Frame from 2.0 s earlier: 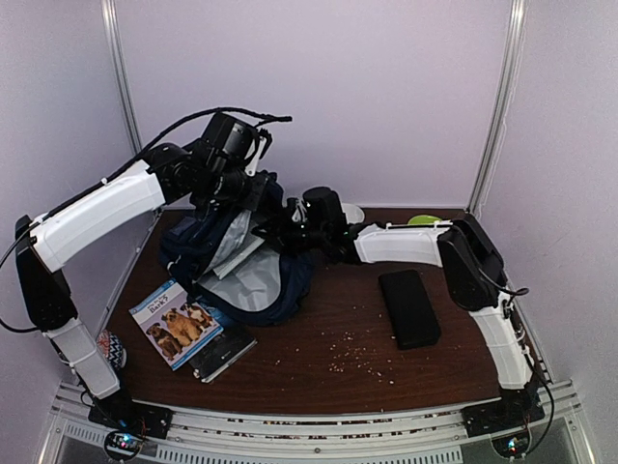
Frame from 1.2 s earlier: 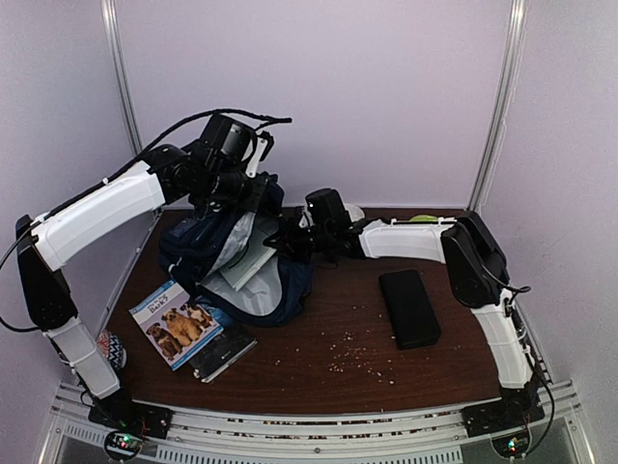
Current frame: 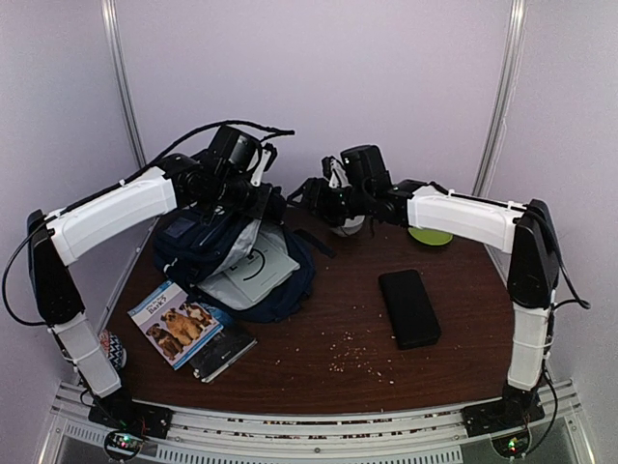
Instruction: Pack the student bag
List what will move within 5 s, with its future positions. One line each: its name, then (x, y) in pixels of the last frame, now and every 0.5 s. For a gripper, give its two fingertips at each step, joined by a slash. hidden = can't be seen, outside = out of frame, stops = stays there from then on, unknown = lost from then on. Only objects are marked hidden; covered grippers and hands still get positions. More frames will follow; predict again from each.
robot's left gripper: (266, 202)/(266, 202) (269, 202)/(269, 202) (270, 203)/(270, 203) (271, 204)/(271, 204) (274, 207)/(274, 207) (273, 205)/(273, 205) (269, 198)/(269, 198) (266, 209)/(295, 216) (196, 289)/(231, 285) (171, 354)/(196, 333) (165, 375)/(186, 347)
robot's right gripper: (288, 201)/(305, 212) (277, 258)/(291, 266) (273, 259)/(288, 270) (276, 268)/(295, 278) (259, 262)/(276, 272) (257, 251)/(275, 265) (285, 244)/(304, 255) (311, 329)/(331, 330) (300, 313)/(320, 315) (295, 316)/(316, 316) (290, 313)/(311, 314)

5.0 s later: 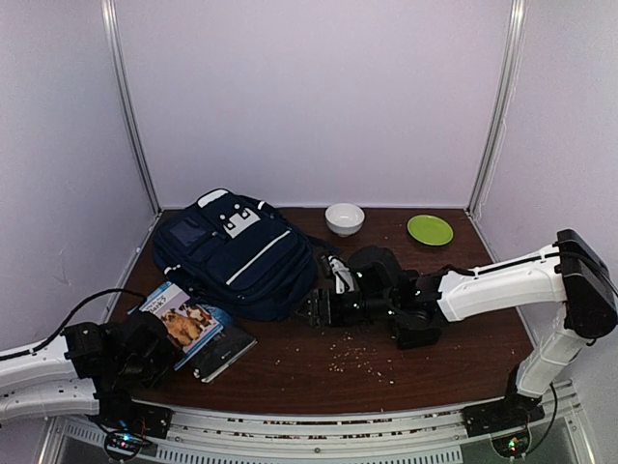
book with dogs on the cover: (176, 324) (175, 316) (170, 282) (204, 199) (263, 146) (292, 152) (304, 166) (313, 175) (352, 180) (382, 234) (390, 240)
robot's left gripper: (166, 376)/(186, 348) (180, 363)/(187, 348) (172, 332)/(172, 331) (182, 219)/(182, 219) (266, 200)/(266, 200) (284, 198)/(284, 198) (297, 210)/(297, 210) (307, 221)/(307, 221) (267, 236)/(292, 220) (248, 258)/(278, 279) (278, 260)/(301, 283)
robot's right gripper: (290, 313)/(311, 314) (291, 316)/(312, 316) (288, 315)/(308, 317) (298, 266)/(314, 283) (319, 224)/(320, 256) (316, 220)/(314, 252) (328, 202)/(325, 233) (335, 199)/(332, 215) (364, 207)/(364, 208) (398, 256)/(398, 256) (403, 266)/(404, 266)

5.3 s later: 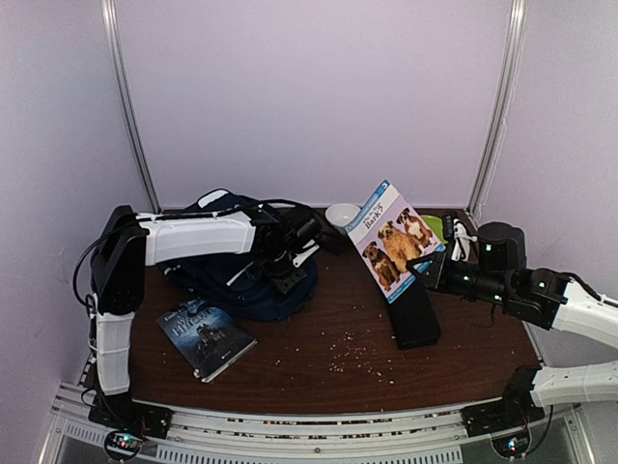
navy blue backpack: (238, 255) (235, 250) (234, 253) (228, 253) (226, 253) (228, 255) (230, 257) (235, 261) stops
book with dogs on the cover: (395, 242) (389, 245) (363, 249) (324, 263) (268, 262) (252, 265) (237, 268) hidden hidden hidden hidden
robot's left gripper: (276, 271)/(295, 291) (284, 268)/(284, 268) (260, 223)/(260, 223) (254, 229)/(254, 229) (232, 205)/(232, 205) (241, 211)/(241, 211) (243, 213)/(243, 213) (253, 219)/(253, 219) (225, 250)/(261, 257) (159, 320)/(192, 309) (147, 334)/(170, 311)
robot's right gripper: (409, 264)/(409, 264) (408, 265)/(409, 265) (371, 278)/(372, 278) (345, 278)/(346, 278) (292, 274)/(292, 275) (249, 273)/(249, 273) (240, 261)/(263, 283) (280, 253)/(303, 272) (337, 263)/(362, 273) (253, 352)/(280, 347) (235, 351)/(261, 346)

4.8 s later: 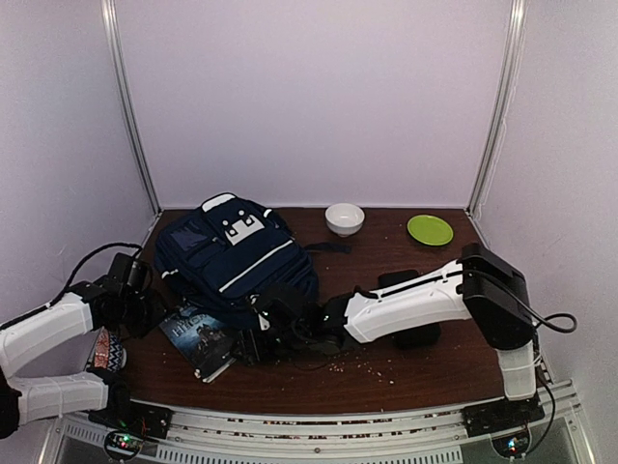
navy blue backpack: (238, 262) (237, 260) (237, 260) (243, 258) (249, 255) stops
dark blue Wuthering Heights book: (207, 338) (207, 338) (207, 340) (242, 346) (279, 352) (292, 354) stops
robot's left gripper: (149, 327)/(175, 306) (153, 339)/(173, 315) (162, 331)/(177, 312) (188, 335)/(194, 328) (237, 328)/(245, 324) (237, 344)/(264, 335) (251, 351)/(265, 347) (275, 344)/(275, 344) (286, 341)/(286, 341) (254, 343)/(270, 338) (215, 350)/(247, 344)
robot's right gripper: (232, 352)/(258, 347) (233, 339)/(260, 335) (244, 348)/(254, 345) (273, 367)/(284, 364) (298, 360)/(318, 356) (316, 357)/(339, 356) (315, 358)/(337, 359) (310, 361)/(331, 364) (312, 368)/(314, 369) (309, 360)/(309, 360) (306, 339)/(327, 346)

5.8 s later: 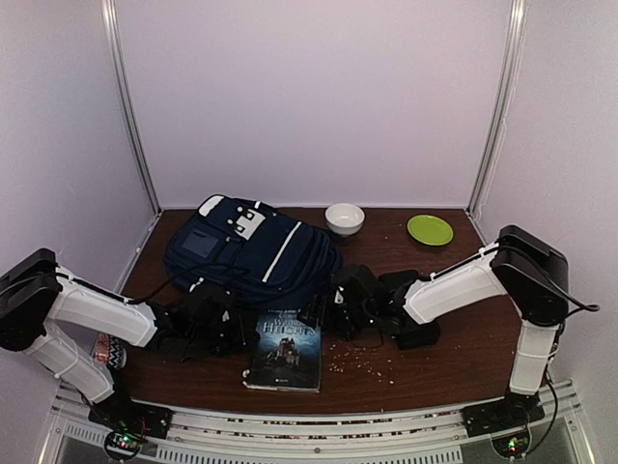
dark blue Wuthering Heights book: (285, 350) (296, 345) (305, 339) (304, 340) (304, 339) (302, 337) (286, 327) (316, 359) (329, 365) stops
robot's left gripper: (254, 340)/(258, 339) (267, 334)/(267, 334) (273, 331)/(273, 331) (275, 330)/(275, 330) (275, 330)/(275, 330) (275, 329)/(275, 329) (276, 331)/(276, 331) (284, 340)/(284, 340) (274, 352)/(288, 349) (276, 363)/(301, 364) (296, 370)/(307, 371)
robot's right gripper: (298, 317)/(322, 327) (309, 311)/(332, 322) (318, 305)/(334, 317) (324, 312)/(338, 323) (326, 309)/(337, 321) (326, 309)/(336, 320) (301, 293)/(310, 304) (277, 309)/(288, 322) (315, 311)/(333, 321) (359, 367)/(385, 379) (340, 376)/(364, 389)

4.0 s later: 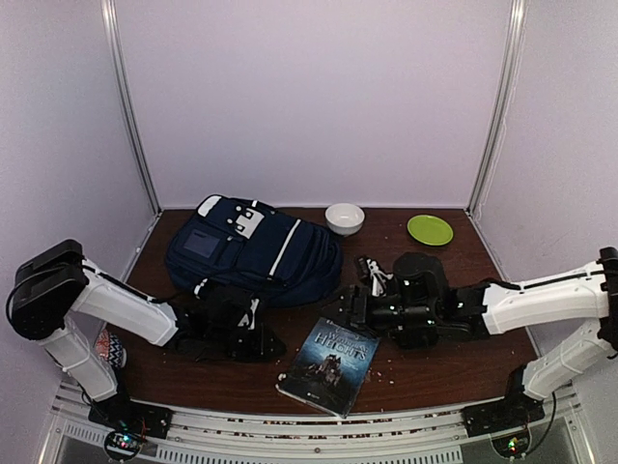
dark blue Wuthering Heights book: (329, 365) (329, 365) (331, 367) (335, 376) (339, 385) (343, 389) (346, 388) (348, 388) (346, 385) (341, 380) (341, 377)
robot's left gripper: (274, 351)/(288, 349) (276, 363)/(301, 364) (296, 370)/(307, 371) (299, 380)/(302, 380) (304, 394)/(304, 394) (305, 396)/(305, 396) (309, 394)/(309, 394) (312, 393)/(314, 393) (306, 393)/(322, 395) (304, 393)/(321, 394) (310, 397)/(326, 399)
robot's right gripper: (315, 311)/(333, 321) (359, 367)/(385, 379) (340, 376)/(364, 389) (352, 399)/(364, 404) (349, 409)/(372, 415) (358, 407)/(372, 413) (362, 410)/(375, 410) (362, 410)/(378, 410) (363, 400)/(376, 403) (360, 388)/(370, 392) (343, 386)/(350, 391)

